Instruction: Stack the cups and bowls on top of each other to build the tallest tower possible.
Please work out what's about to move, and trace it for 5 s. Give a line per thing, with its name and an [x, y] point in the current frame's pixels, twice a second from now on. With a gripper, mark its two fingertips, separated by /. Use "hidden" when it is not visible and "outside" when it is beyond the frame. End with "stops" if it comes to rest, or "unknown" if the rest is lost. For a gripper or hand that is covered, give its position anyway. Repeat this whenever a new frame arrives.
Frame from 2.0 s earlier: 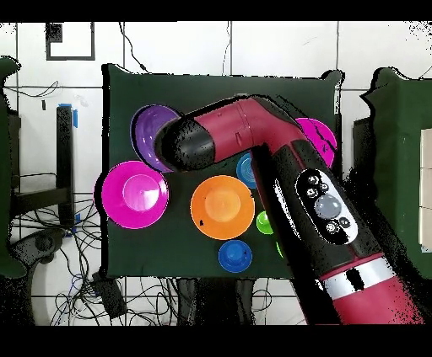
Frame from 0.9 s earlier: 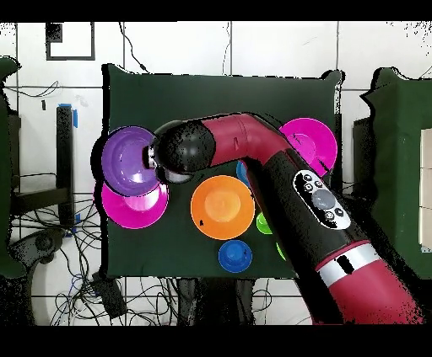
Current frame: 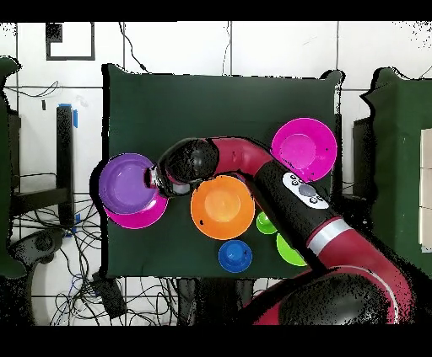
purple bowl: [129, 183] [132, 191] [138, 197] stops
gripper: [155, 183]/[155, 183] [157, 193]/[157, 193] [153, 197]/[162, 198] [149, 196]/[161, 196] [149, 195]/[161, 196] [154, 185]/[167, 184] [163, 170]/[179, 169] [168, 166]/[185, 164] [168, 163]/[168, 163] [153, 155]/[153, 155] [146, 144]/[146, 144]

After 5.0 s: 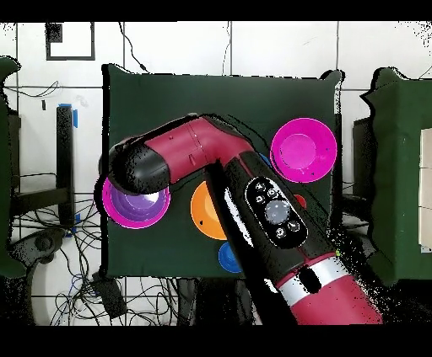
gripper: [147, 144]/[147, 144] [159, 147]/[159, 147] [170, 147]/[170, 147] [177, 144]/[177, 144] [174, 143]/[174, 143] [167, 153]/[167, 153] [164, 159]/[164, 159] [161, 166]/[161, 166] [156, 170]/[156, 170] [159, 162]/[159, 162] [163, 161]/[163, 161]

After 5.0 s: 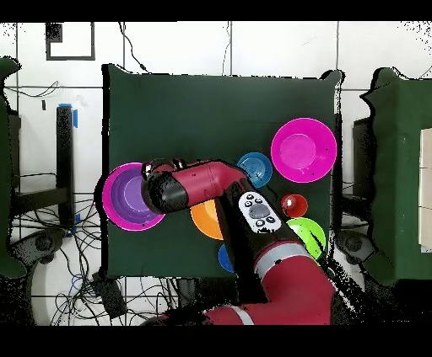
gripper: [163, 161]/[163, 161] [174, 162]/[174, 162] [178, 169]/[178, 169] [175, 176]/[175, 176] [168, 185]/[168, 185] [162, 185]/[162, 185] [157, 188]/[157, 188] [158, 191]/[158, 191] [162, 194]/[162, 194] [158, 196]/[158, 196] [152, 199]/[152, 199]

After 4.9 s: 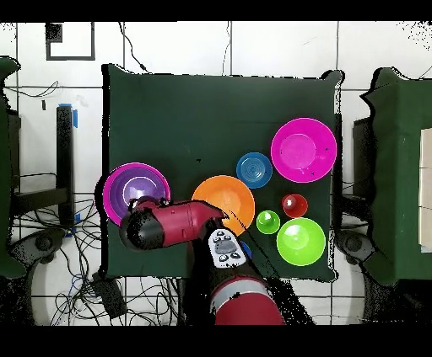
gripper: [153, 199]/[153, 199] [151, 194]/[151, 194] [151, 199]/[151, 199] [165, 198]/[165, 198] [192, 197]/[192, 197] [194, 182]/[194, 182] [198, 171]/[198, 171] [197, 161]/[213, 162] [201, 156]/[217, 157] [209, 149]/[225, 150] [220, 144]/[235, 145]

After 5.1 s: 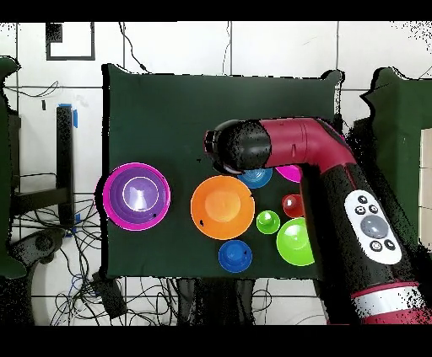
gripper: [221, 142]/[237, 143] [219, 127]/[235, 128] [219, 109]/[234, 109] [226, 100]/[240, 100] [236, 103]/[250, 103] [256, 104]/[271, 104] [281, 115]/[297, 116] [282, 127]/[297, 129] [267, 144]/[281, 148] [256, 144]/[270, 150] [252, 138]/[264, 144]

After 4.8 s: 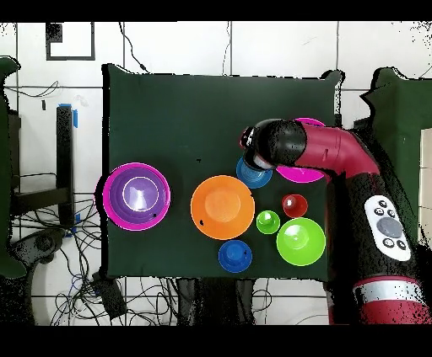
gripper: [253, 139]/[266, 145] [250, 138]/[262, 144] [244, 139]/[256, 145] [234, 149]/[246, 155] [229, 155]/[240, 161] [226, 156]/[236, 162] [222, 160]/[232, 166] [224, 158]/[234, 164] [238, 150]/[249, 156] [246, 151]/[258, 157] [246, 155]/[257, 161]

